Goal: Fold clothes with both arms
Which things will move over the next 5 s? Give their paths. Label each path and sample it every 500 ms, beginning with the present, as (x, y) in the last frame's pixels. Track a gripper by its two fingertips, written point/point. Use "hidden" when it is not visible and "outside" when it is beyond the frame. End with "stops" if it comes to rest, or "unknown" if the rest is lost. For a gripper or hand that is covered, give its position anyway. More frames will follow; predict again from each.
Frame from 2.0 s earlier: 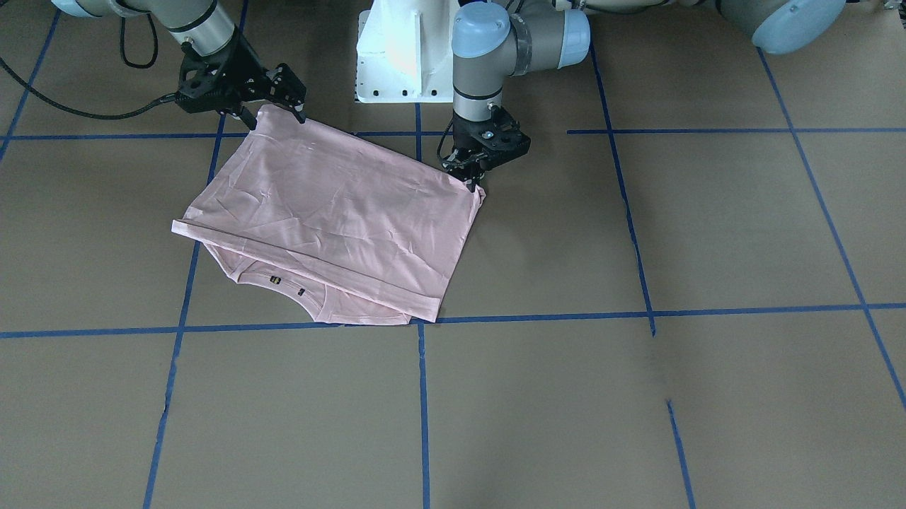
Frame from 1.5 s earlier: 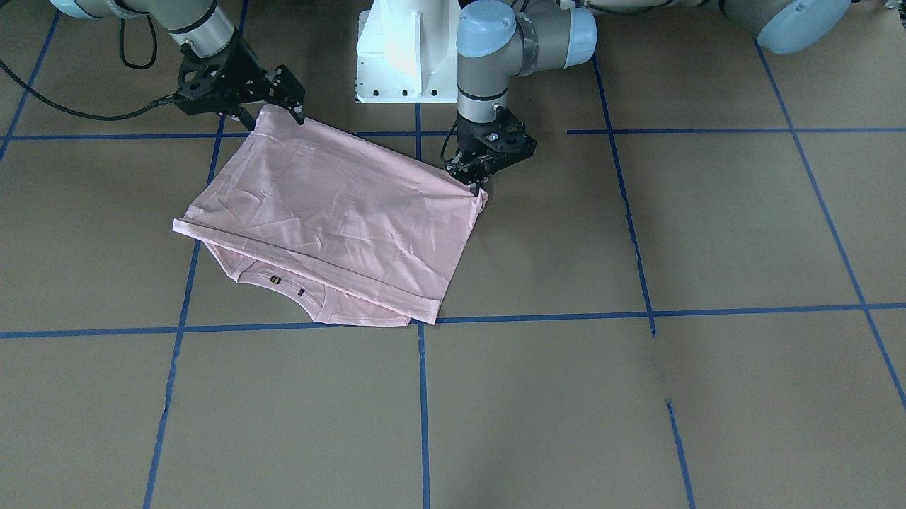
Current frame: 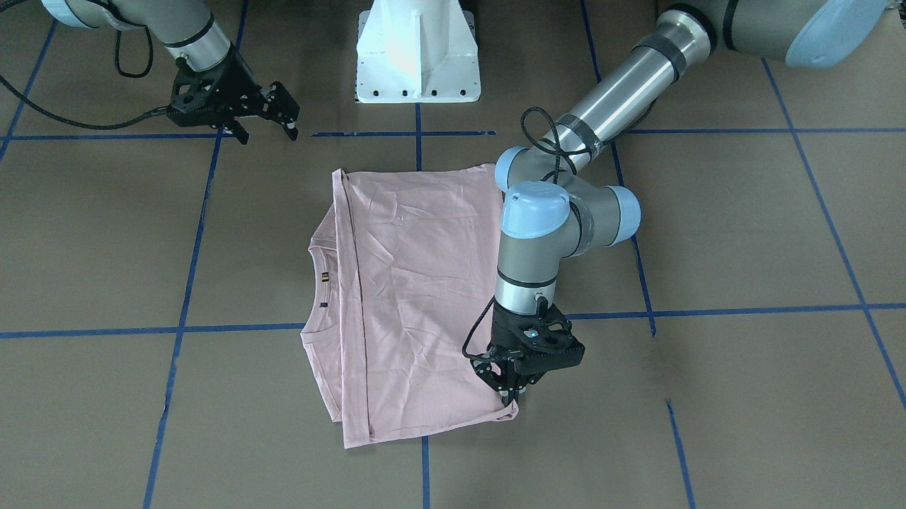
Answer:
robot's left gripper: (509, 404)/(508, 404) (511, 414)/(509, 414) (529, 394)/(480, 401) (552, 313)/(502, 320) (527, 207)/(484, 219) (513, 175)/(475, 192) (512, 167)/(476, 184) (512, 167)/(476, 184) (513, 169)/(478, 186) (511, 174)/(481, 188) (497, 183)/(494, 185)

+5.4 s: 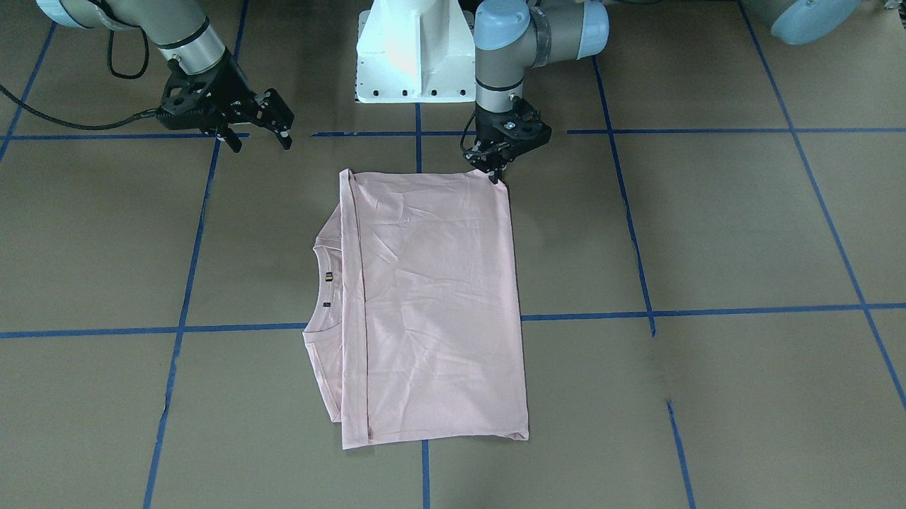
pink T-shirt: (422, 310) (422, 310) (422, 310) (422, 310) (422, 310) (422, 309) (421, 309) (421, 308) (424, 296) (429, 280) (433, 263)
robot's left gripper: (495, 182)/(494, 182) (490, 176)/(489, 176) (484, 175)/(483, 176) (484, 176)/(483, 176) (485, 177)/(484, 177) (486, 178)/(485, 178) (486, 178)/(485, 178) (486, 178)/(485, 179) (487, 179)/(486, 179) (484, 171)/(483, 171) (496, 130)/(495, 130)
robot's right gripper: (288, 147)/(242, 150) (300, 155)/(256, 154) (349, 168)/(307, 157) (375, 187)/(335, 170) (379, 195)/(340, 177) (375, 197)/(337, 178) (369, 196)/(345, 184) (365, 195)/(352, 188) (361, 194)/(359, 192) (365, 185)/(363, 184) (365, 158)/(363, 157)

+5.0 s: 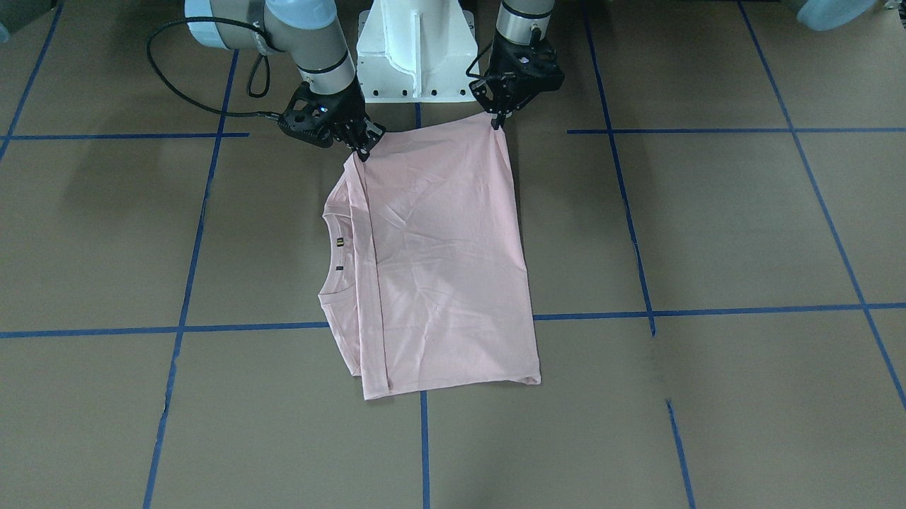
pink T-shirt: (433, 263) (437, 247) (440, 234) (442, 256) (442, 276) (437, 291) (431, 305) (429, 312) stops
robot's left gripper: (496, 130)/(495, 131) (493, 101)/(492, 101) (494, 112)/(493, 112) (499, 133)/(498, 134) (510, 208)/(509, 208) (569, 327)/(550, 332) (592, 328)/(544, 340) (600, 328)/(551, 339) (727, 325)/(670, 326) outside/(837, 279) outside
robot's right gripper: (365, 158)/(363, 157) (374, 126)/(372, 125) (372, 139)/(370, 138) (371, 169)/(368, 168) (383, 254)/(381, 253) (387, 365)/(376, 360) (378, 401)/(333, 379) (332, 425)/(278, 405) (143, 403)/(70, 399) outside outside

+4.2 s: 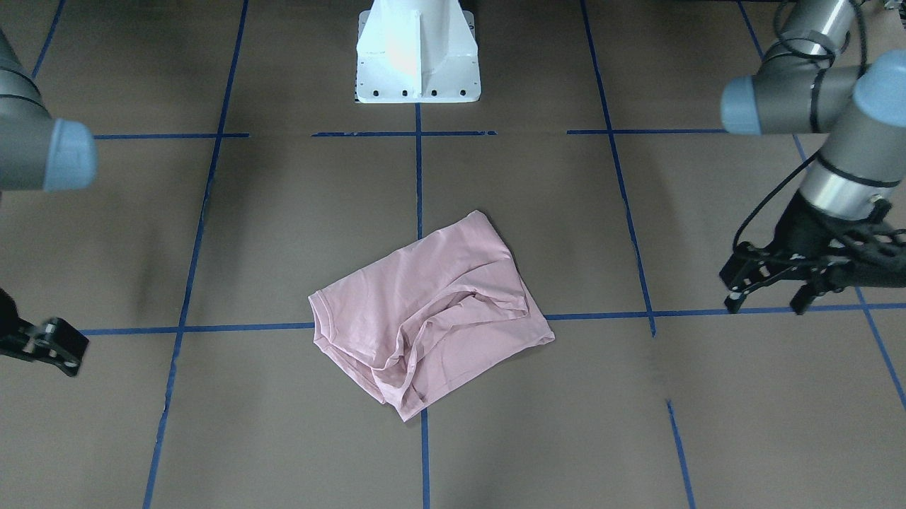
robot's left gripper: (794, 311)/(732, 309) outside/(895, 262) outside outside outside outside stops
robot's right gripper: (73, 368)/outside outside outside outside outside outside outside outside stops

